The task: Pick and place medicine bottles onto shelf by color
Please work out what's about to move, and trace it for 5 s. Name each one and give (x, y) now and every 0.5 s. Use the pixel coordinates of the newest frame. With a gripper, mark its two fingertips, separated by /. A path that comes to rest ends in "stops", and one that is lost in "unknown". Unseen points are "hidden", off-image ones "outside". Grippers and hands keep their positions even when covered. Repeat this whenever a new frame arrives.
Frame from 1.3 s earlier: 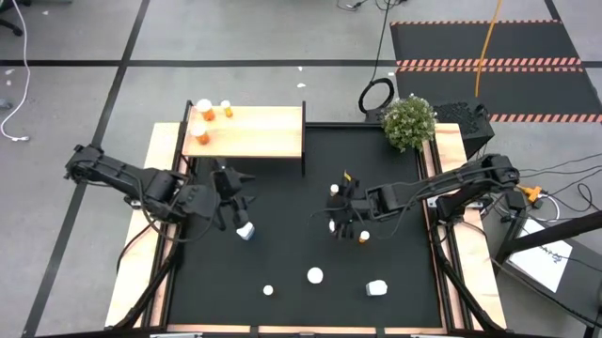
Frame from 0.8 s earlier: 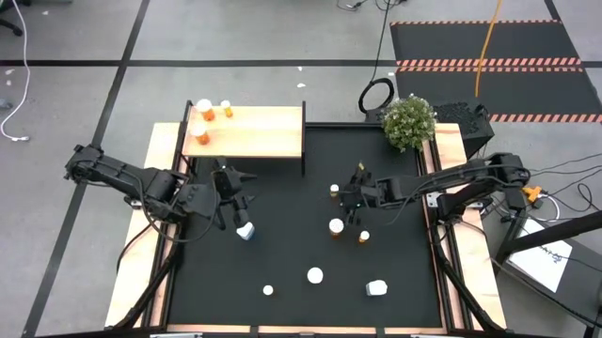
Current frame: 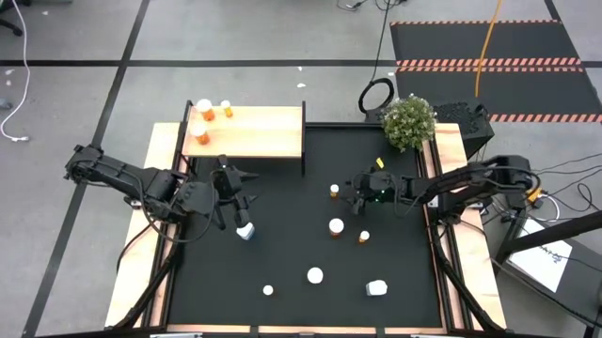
small orange pill bottle: (334, 191) (334, 191) (334, 191) (334, 191) (334, 192) (332, 193) (321, 198) stops
left gripper: (260, 176)/(259, 196) (260, 175)/(259, 196) (260, 175)/(259, 196) (261, 175)/(260, 196) (267, 178)/(268, 199) (284, 186)/(288, 204) (299, 188)/(303, 207) (310, 190)/(314, 210) (314, 190)/(317, 210) (317, 190)/(319, 210) (320, 191)/(321, 210)
right gripper: (344, 182)/(340, 198) (339, 183)/(335, 198) (334, 184)/(330, 197) (330, 186)/(327, 197) (329, 190)/(327, 198) (325, 191)/(323, 199) (315, 195)/(313, 203) (310, 197)/(309, 205) stops

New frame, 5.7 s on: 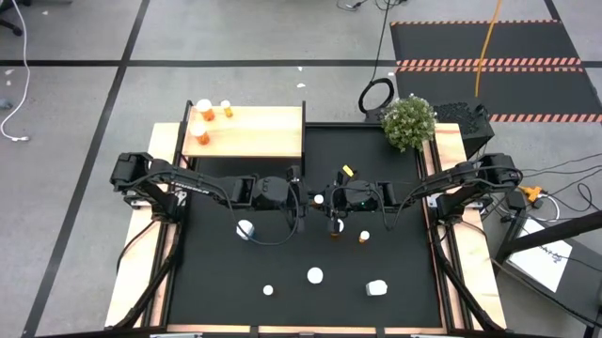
left gripper: (319, 197)/(319, 205) (318, 197)/(318, 205) (311, 193)/(311, 201) (275, 168)/(278, 174) (235, 141)/(242, 144) (221, 125)/(229, 128) (221, 122)/(229, 125) (222, 123)/(230, 126) (223, 125)/(231, 128) (223, 127)/(232, 130) (224, 129)/(233, 132)
right gripper: (310, 197)/(309, 205) (309, 193)/(308, 208) (314, 185)/(308, 204) (333, 170)/(324, 190) (353, 153)/(341, 175) (357, 150)/(347, 173) (352, 154)/(347, 177) (348, 158)/(346, 179) stops

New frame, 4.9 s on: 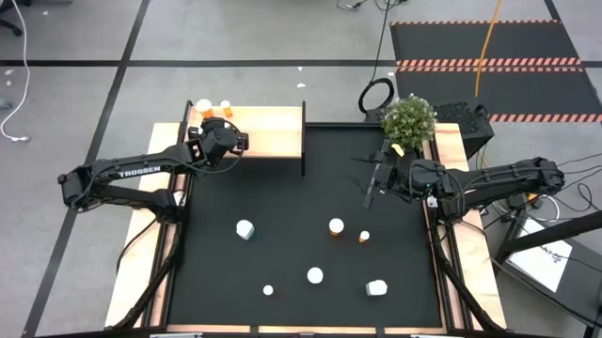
left gripper: (224, 129)/(232, 131) (226, 130)/(236, 135) (228, 131)/(240, 139) (241, 159)/(248, 173) (254, 179)/(258, 197) (263, 185)/(268, 202) (269, 206)/(269, 225) (262, 213)/(265, 230) (249, 213)/(258, 228) (243, 214)/(257, 229) (240, 217)/(257, 232)
right gripper: (349, 158)/(346, 178) (349, 158)/(346, 178) (349, 158)/(346, 178) (346, 161)/(344, 180) (336, 166)/(337, 184) (332, 169)/(329, 185) (332, 165)/(330, 182) stops

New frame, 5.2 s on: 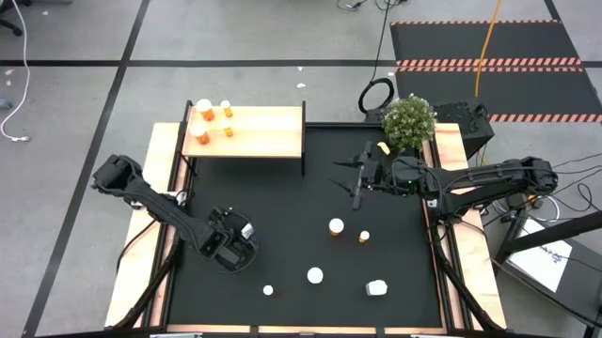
white bottle with blue label: (245, 231) (247, 233) (258, 223) (269, 213) (275, 216) (283, 217) (285, 210) (285, 200) (285, 188) stops
left gripper: (241, 222)/(255, 234) (243, 225)/(254, 238) (255, 215)/(263, 229) (267, 205)/(271, 221) (274, 208)/(275, 225) (280, 209)/(280, 226) (277, 201)/(284, 224) (272, 194)/(285, 221) (268, 192)/(280, 214) (273, 183)/(287, 204) (276, 184)/(290, 204)
right gripper: (331, 162)/(328, 179) (331, 163)/(329, 179) (319, 176)/(319, 193) (307, 189)/(308, 207) (288, 203)/(290, 223) (280, 206)/(282, 225) (279, 201)/(281, 219) (280, 193)/(282, 209) (284, 181)/(284, 197) stops

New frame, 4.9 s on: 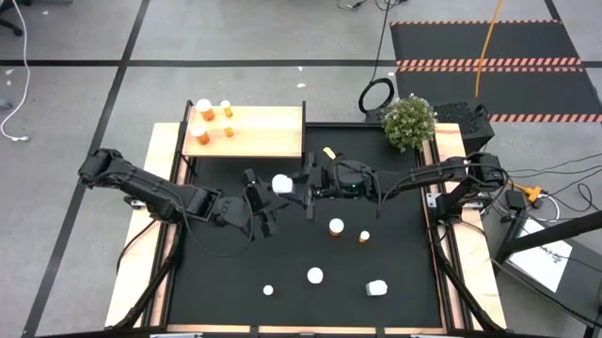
white bottle with blue label: (283, 185) (283, 191) (282, 194) (277, 195) (273, 201) (273, 203) (272, 202) (271, 201) (269, 188) (260, 154) (248, 123)
left gripper: (276, 183)/(290, 204) (278, 186)/(288, 204) (280, 189)/(286, 204) (276, 189)/(281, 205) (274, 194)/(277, 210) (275, 196)/(277, 212) (275, 195)/(278, 211) (273, 193)/(278, 210) (261, 186)/(268, 207) (241, 184)/(247, 208) (238, 194)/(242, 214)
right gripper: (282, 178)/(281, 195) (283, 183)/(282, 202) (284, 184)/(283, 206) (282, 184)/(281, 207) (280, 188)/(280, 211) (280, 191)/(281, 213) (278, 192)/(279, 211) (275, 192)/(276, 209) (272, 179)/(274, 195) (264, 143)/(263, 159) (252, 113)/(249, 126)

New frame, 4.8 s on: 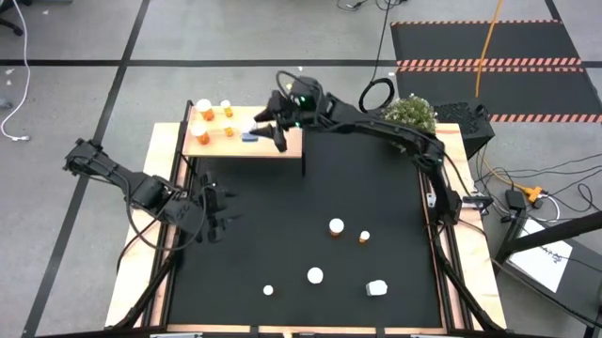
white bottle with blue label: (248, 130) (247, 114) (250, 116) (252, 119) (252, 120) (253, 120) (253, 120) (253, 120) (253, 120) (251, 118) (250, 115)
left gripper: (238, 194)/(242, 215) (239, 194)/(243, 212) (239, 194)/(243, 212) (240, 194)/(243, 212) (239, 189)/(243, 207) (237, 183)/(244, 201) (248, 149)/(258, 166) (247, 134)/(263, 142) (244, 125)/(262, 130) (243, 122)/(261, 126) (242, 118)/(259, 123)
right gripper: (253, 118)/(249, 132) (251, 105)/(247, 117) (253, 107)/(249, 119) (255, 109)/(251, 122) (255, 108)/(252, 122) (256, 106)/(254, 121) (285, 120)/(283, 139) (326, 146)/(322, 167) (335, 156)/(333, 177) stops

